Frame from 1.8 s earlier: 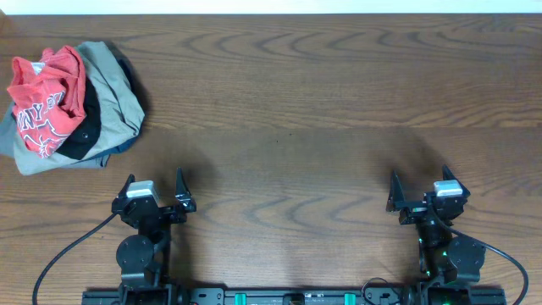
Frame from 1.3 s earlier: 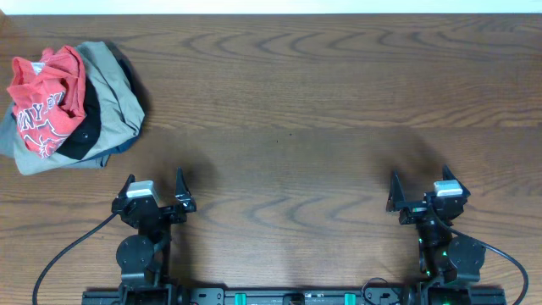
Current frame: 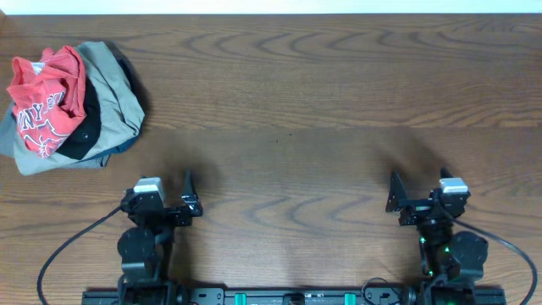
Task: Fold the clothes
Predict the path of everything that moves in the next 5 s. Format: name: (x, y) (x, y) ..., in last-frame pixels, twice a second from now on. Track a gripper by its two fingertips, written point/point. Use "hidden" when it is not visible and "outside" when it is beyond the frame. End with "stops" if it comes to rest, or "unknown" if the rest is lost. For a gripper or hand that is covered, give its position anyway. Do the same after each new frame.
red printed t-shirt: (47, 99) (47, 99) (47, 99) (50, 98) (53, 95) (189, 66) (247, 157) (249, 225) (249, 225) (254, 217) (272, 152)
robot's left gripper: (146, 178)/(189, 176) (147, 176)/(190, 171) (137, 138)/(175, 125) (40, 95)/(72, 67) (60, 88)/(61, 87) outside (184, 76)/(194, 73) (203, 136)/(235, 133) (257, 155)/(289, 166) (307, 190)/(309, 192) (271, 13)/(272, 13)
robot's right gripper: (394, 172)/(439, 170) (404, 159)/(451, 162) (404, 150)/(447, 155) stops

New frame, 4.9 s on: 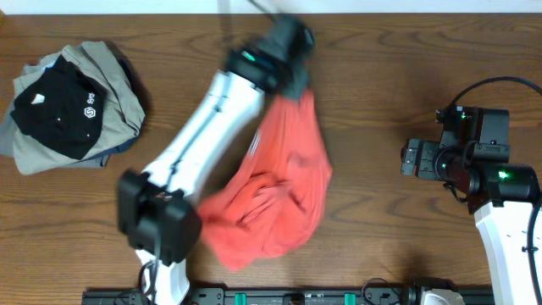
red printed t-shirt: (273, 186) (271, 16) (265, 59) (261, 78) (257, 98) (257, 102) (257, 102) (263, 99) (305, 86) (378, 105) (505, 127)
robot's left gripper: (291, 71)/(292, 71) outside (232, 33)/(233, 33) (228, 70)/(229, 71) (228, 71)/(229, 71) (228, 71)/(229, 71) (228, 71)/(229, 71) (217, 68)/(218, 68) (225, 70)/(226, 71) (224, 15)/(225, 15) (207, 15)/(208, 15)
robot's right gripper: (403, 151)/(447, 157) (403, 152)/(447, 157) (390, 152)/(433, 152) (335, 150)/(366, 136) (283, 133)/(310, 110) (270, 130)/(289, 113) (266, 124)/(267, 123) (336, 88)/(336, 88) (414, 72)/(414, 72) (527, 43)/(527, 43) outside

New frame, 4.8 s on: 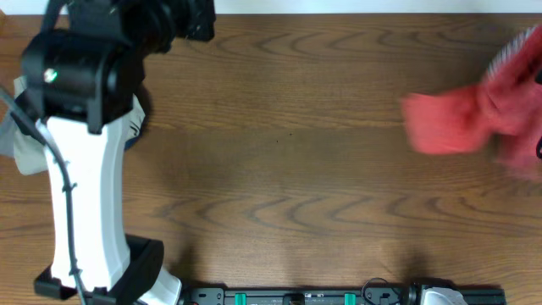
red printed t-shirt: (491, 110) (504, 140) (443, 123) (437, 123) (438, 128) (400, 135) (363, 142) (356, 144) stops
robot's left gripper: outside (209, 26)/(210, 26) (208, 40)/(209, 40) (210, 49)/(211, 49) (209, 51)/(210, 51) (207, 54)/(208, 54) (198, 68)/(217, 70) (230, 112)/(249, 109) (289, 153)/(306, 147) (292, 161)/(307, 153) (298, 158)/(299, 158)
robot's right gripper: outside outside (490, 27)/(490, 27) (517, 18)/(517, 18) (475, 38)/(475, 38) (291, 77)/(291, 77) (294, 92)/(317, 84) (394, 101)/(434, 101) (430, 111)/(474, 119) stops

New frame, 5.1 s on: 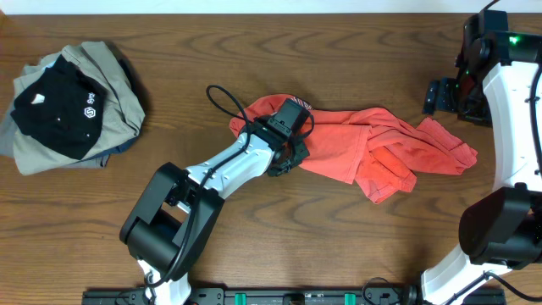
red printed t-shirt: (356, 144) (347, 148) (343, 147) (343, 147) (340, 148) (317, 154) (261, 164) (261, 164) (264, 159) (285, 123) (306, 87)
robot's left gripper: (298, 159)/(299, 158) (209, 137)/(210, 136) (174, 149)/(180, 145) (232, 156)/(253, 152) (258, 149)/(259, 149) (211, 139)/(212, 139) (162, 141)/(163, 140) (164, 142)/(164, 142) (164, 143)/(165, 142) (164, 143)/(165, 142) (156, 52)/(156, 52)
robot's right gripper: (430, 113)/(474, 122) (417, 123)/(459, 134) (393, 147)/(430, 159) (391, 146)/(429, 159) (391, 145)/(429, 158) (400, 148)/(440, 161) (377, 135)/(412, 143) (363, 122)/(390, 138) (370, 125)/(391, 144) (375, 135)/(379, 139) (422, 66)/(422, 66)

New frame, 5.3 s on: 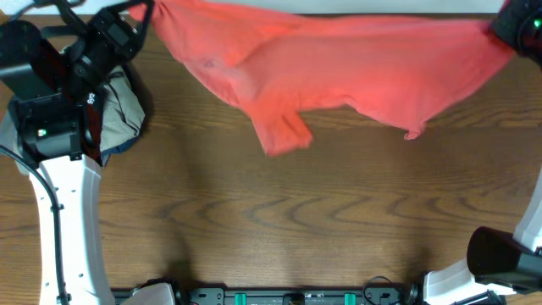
red printed t-shirt: (320, 63) (322, 127) (318, 141) stops
robot's left gripper: (155, 11)/(155, 11) (197, 131)/(197, 130) (211, 173)/(212, 172) (213, 128)/(233, 121) (210, 150)/(230, 141) (226, 151)/(233, 149) (231, 148)/(232, 148) (245, 151)/(249, 150) (236, 163)/(242, 160) (220, 165)/(229, 162) (204, 173)/(217, 170)
robot's right gripper: (506, 26)/(506, 26) (476, 119)/(476, 119) (460, 155)/(460, 155) (465, 148)/(465, 148) stops

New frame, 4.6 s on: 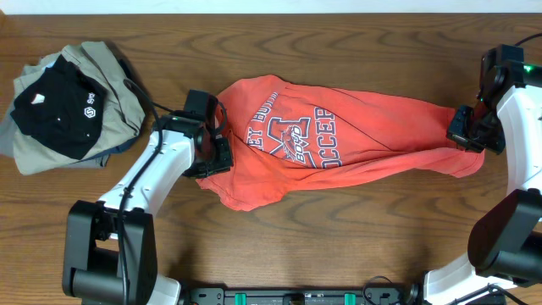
robot's left gripper: (217, 167)/(228, 165) (203, 174)/(216, 171) (211, 179)/(212, 178) (250, 174)/(251, 174) (204, 172)/(221, 170) (210, 177)/(212, 177) (251, 157)/(252, 157) (278, 171)/(282, 170) (245, 144)/(267, 141) (246, 148)/(267, 144) (260, 151)/(261, 151)

